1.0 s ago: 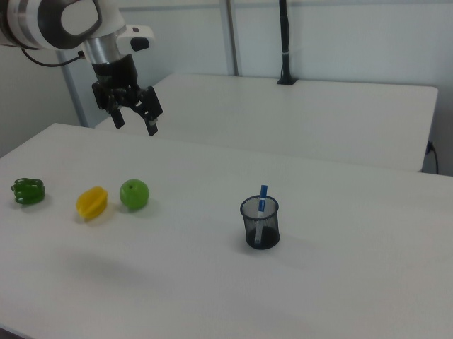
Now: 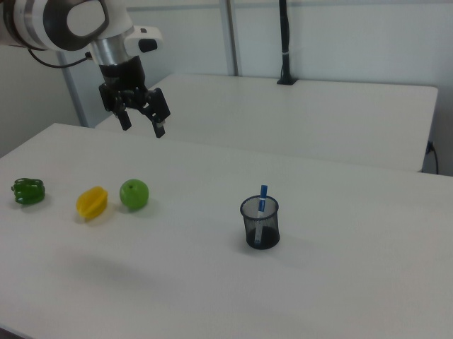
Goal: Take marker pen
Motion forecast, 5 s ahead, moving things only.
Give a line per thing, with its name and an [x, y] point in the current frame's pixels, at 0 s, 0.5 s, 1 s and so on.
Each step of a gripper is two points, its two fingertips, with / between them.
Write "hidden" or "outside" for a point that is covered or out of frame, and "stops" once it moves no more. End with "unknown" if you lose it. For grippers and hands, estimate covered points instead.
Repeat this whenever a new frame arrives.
blue and white marker pen: [261, 215] [261, 215] [261, 215] [261, 215] [261, 215] [261, 215] [261, 210] [261, 204] [255, 196] [221, 179] [187, 162]
gripper: [162, 135]/[131, 129] [183, 144]/[145, 143] [244, 156]/[208, 155] [269, 175]/[241, 170] [280, 187]/[255, 182] [281, 192]/[259, 187] [274, 192]/[263, 190] [271, 190]/[265, 189] [272, 172]/[266, 171] [264, 148]/[259, 147] [214, 136]/[208, 135]

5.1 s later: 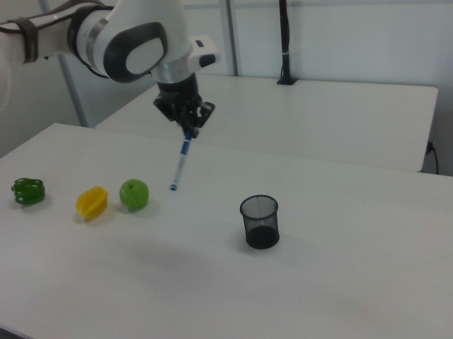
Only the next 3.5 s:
blue and white marker pen: [182, 159] [164, 183] [145, 207] [127, 232] [126, 236] stops
gripper: [199, 136]/[193, 134] [141, 159]/[136, 157] [136, 197]/[131, 195] [146, 216]/[142, 215] [153, 217]/[132, 212] [156, 210]/[131, 204] [151, 159]/[124, 153] [124, 131]/[97, 123]

